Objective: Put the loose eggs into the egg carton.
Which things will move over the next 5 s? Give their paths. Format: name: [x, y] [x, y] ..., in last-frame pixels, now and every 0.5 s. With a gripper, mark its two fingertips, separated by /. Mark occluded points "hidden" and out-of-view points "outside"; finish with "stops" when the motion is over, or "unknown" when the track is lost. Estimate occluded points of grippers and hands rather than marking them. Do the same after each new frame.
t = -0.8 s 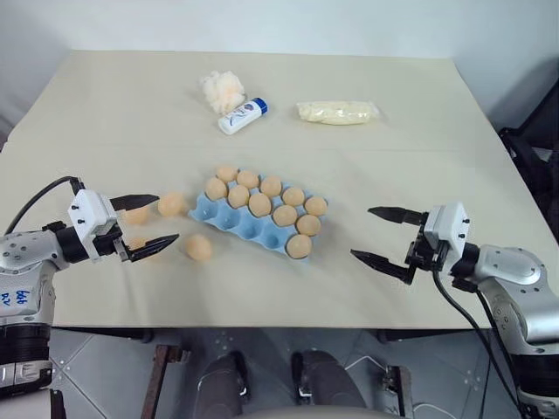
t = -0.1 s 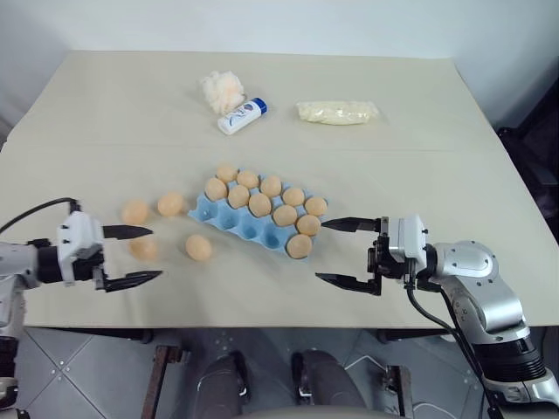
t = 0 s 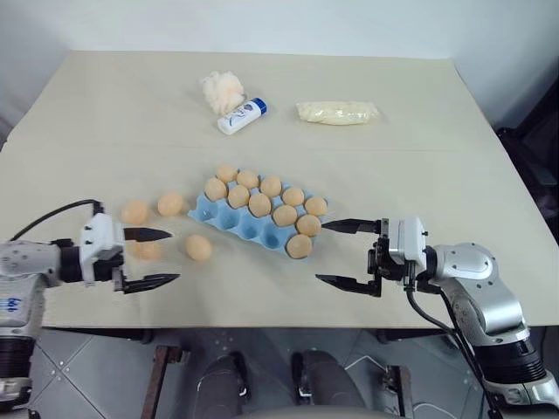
brown egg: [199, 248] [225, 241] [251, 234] [274, 226] [273, 233] [273, 236] stops
brown egg: [143, 248] hidden hidden [136, 244] hidden hidden [136, 247] [141, 249] [177, 240] [229, 230] [252, 226]
left gripper: [172, 235]/[181, 275] [212, 229]/[218, 263] [251, 222]/[255, 252] [286, 215]/[287, 244] [216, 205]/[232, 242] [129, 224]/[160, 254] [92, 242]/[129, 260] [136, 235]/[158, 248] [188, 220]/[203, 238] [238, 204]/[252, 236] [187, 212]/[212, 242]
right gripper: [321, 226]/[315, 276] [322, 225]/[314, 274] [324, 224]/[313, 271] [328, 221]/[314, 267] [320, 221]/[308, 268] [313, 221]/[304, 269] [308, 220]/[301, 269] [308, 219]/[299, 267] [310, 218]/[299, 265] stops

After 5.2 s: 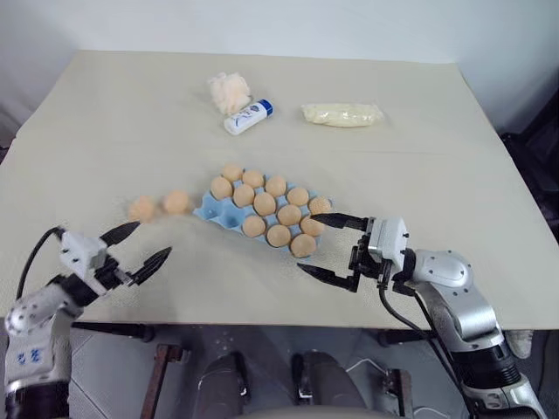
brown egg: [142, 209] [144, 209] [141, 210] [139, 211] [224, 198] [230, 216] [230, 216] [230, 216] [231, 216] stops
brown egg: [176, 203] [179, 201] [178, 201] [177, 202] hidden hidden [175, 203] [176, 201] [180, 202] [172, 197] [174, 191]
left gripper: [140, 222]/[172, 247] [86, 232]/[129, 241] [111, 216]/[143, 222] [136, 200]/[157, 203] [234, 183]/[245, 201] [230, 186]/[248, 219] [148, 219]/[170, 252] [108, 224]/[142, 241] [150, 178]/[182, 191] [173, 183]/[195, 193] [184, 176]/[197, 186]
right gripper: [309, 216]/[297, 264] [305, 216]/[293, 263] [306, 213]/[293, 260] [307, 211]/[293, 258] [312, 210]/[295, 255] [319, 212]/[300, 254] [319, 217]/[303, 261] [318, 214]/[304, 258] stops

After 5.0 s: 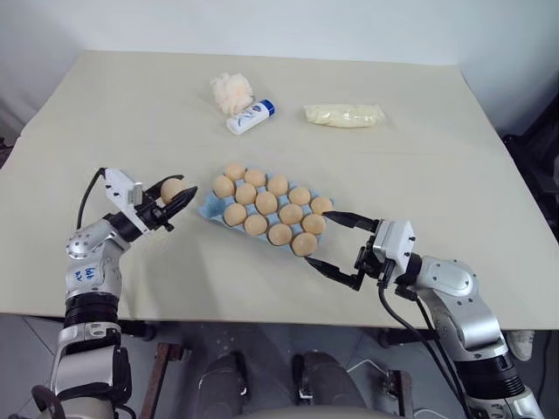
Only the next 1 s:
brown egg: [174, 191] [208, 200] [211, 205]
left gripper: [184, 176]/[197, 186] [217, 183]/[231, 199] [184, 206]/[198, 234]

